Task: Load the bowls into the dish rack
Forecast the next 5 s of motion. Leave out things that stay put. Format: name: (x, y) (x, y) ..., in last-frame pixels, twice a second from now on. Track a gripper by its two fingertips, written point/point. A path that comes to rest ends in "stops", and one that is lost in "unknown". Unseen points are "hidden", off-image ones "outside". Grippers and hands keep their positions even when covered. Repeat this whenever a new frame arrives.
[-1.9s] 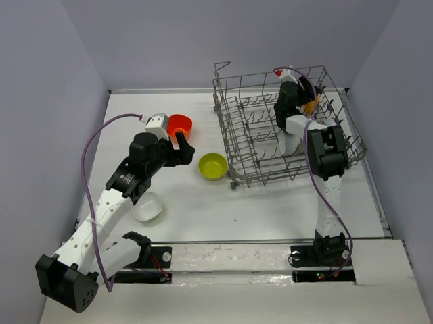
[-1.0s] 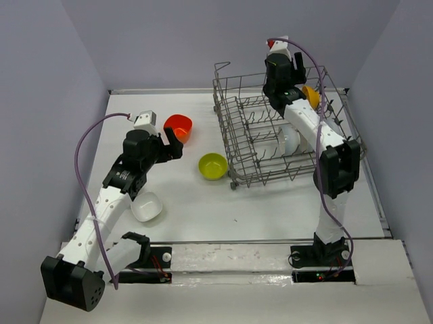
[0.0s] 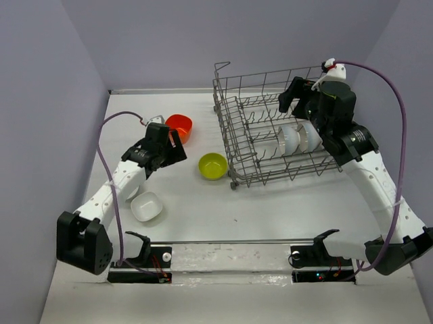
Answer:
lime green bowl: (212, 166) (212, 166) (212, 166) (212, 166) (212, 166) (210, 164) (202, 151) (189, 135) stops
robot's left gripper: (164, 161)/(183, 155) (184, 163)/(201, 158) (191, 163)/(205, 159) (193, 164)/(205, 161) (195, 166)/(205, 163) (200, 166)/(200, 166) (189, 155)/(189, 155) (173, 139)/(173, 139) stops
robot's right gripper: (282, 94)/(305, 98) (282, 95)/(305, 99) (282, 96)/(305, 100) (282, 96)/(305, 100) (282, 96)/(305, 100) (281, 97)/(304, 101) (276, 99)/(297, 102) (229, 108)/(249, 105) (207, 126)/(226, 120) (196, 130)/(212, 124) (197, 128)/(207, 124)

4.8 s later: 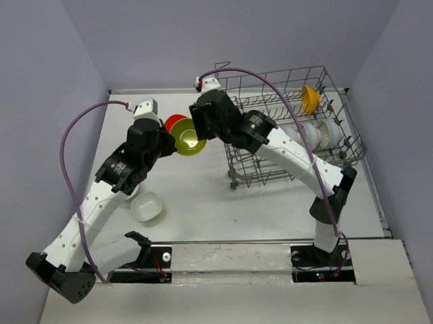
lime green bowl: (188, 136) (188, 137) (191, 134) (216, 101) (262, 87) (299, 77) (300, 83) (301, 89) (301, 91) stops
robot's left gripper: (173, 138)/(173, 138) (173, 138)/(173, 138) (166, 133)/(182, 130) (162, 120)/(187, 116) (158, 130)/(182, 128) (161, 139)/(183, 137) (162, 139)/(185, 138) (166, 141)/(188, 139) stops
robot's right gripper: (198, 127)/(210, 122) (201, 127)/(204, 126) (206, 125)/(206, 125) (239, 88)/(240, 87) (297, 64)/(297, 63) (314, 71)/(314, 71) (312, 77)/(313, 77) (314, 83)/(314, 83) (311, 85)/(311, 85) (310, 85)/(310, 85) (307, 86)/(309, 86)

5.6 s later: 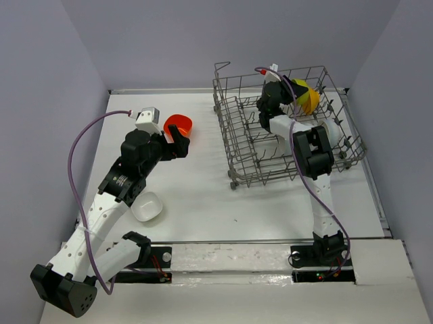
lime green bowl: (298, 92) (295, 94) (294, 95) (292, 96) (292, 98) (291, 99) hidden hidden hidden hidden hidden
robot's right gripper: (304, 89)/(307, 87) (299, 90)/(302, 88) (295, 93)/(299, 90) (294, 96)/(299, 92) (293, 98)/(300, 93) (293, 98)/(301, 93) (292, 98)/(303, 93) (290, 100)/(303, 95) (287, 101)/(302, 98) (288, 94)/(304, 92) (291, 93)/(303, 92)

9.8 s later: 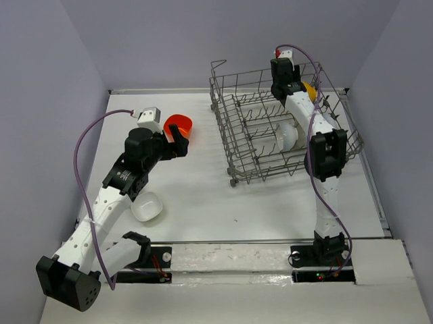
robot's left gripper: (165, 143)/(187, 141) (165, 143)/(187, 140) (166, 142)/(187, 140) (166, 142)/(187, 141) (165, 142)/(187, 140) (160, 141)/(182, 138) (157, 141)/(179, 137) (155, 141)/(178, 137) (154, 141)/(177, 136) (149, 141)/(171, 136) (145, 140)/(168, 134)
robot's right gripper: (286, 89)/(298, 87) (285, 94)/(296, 92) (284, 94)/(298, 92) (284, 96)/(300, 93) (285, 90)/(302, 89) (286, 71)/(309, 74) (272, 79)/(293, 82) (255, 91)/(270, 93) (253, 102)/(263, 101) (234, 121)/(243, 119) (230, 119)/(246, 117)

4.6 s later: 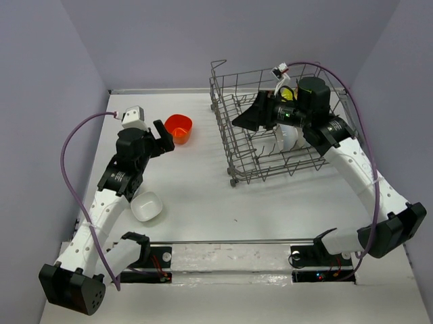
round white bowl: hidden hidden (124, 186) (124, 186) (124, 186) (124, 186) (124, 186) (124, 187) (125, 188) (130, 184) (147, 180)
robot's left gripper: (147, 141)/(170, 135) (145, 140)/(168, 134) (143, 140)/(165, 134) (109, 141)/(131, 127) (71, 125)/(93, 106) (79, 130)/(102, 113) (78, 132)/(102, 116) (79, 131)/(103, 116) (83, 132)/(107, 117) stops
robot's right gripper: (232, 122)/(242, 120) (235, 111)/(253, 110) (218, 122)/(237, 118) (187, 161)/(204, 153) (140, 172)/(156, 165) (132, 180)/(147, 172) (129, 192)/(142, 184) (132, 186)/(141, 181) (137, 180)/(139, 178) (143, 174)/(144, 173) (158, 166)/(159, 165)

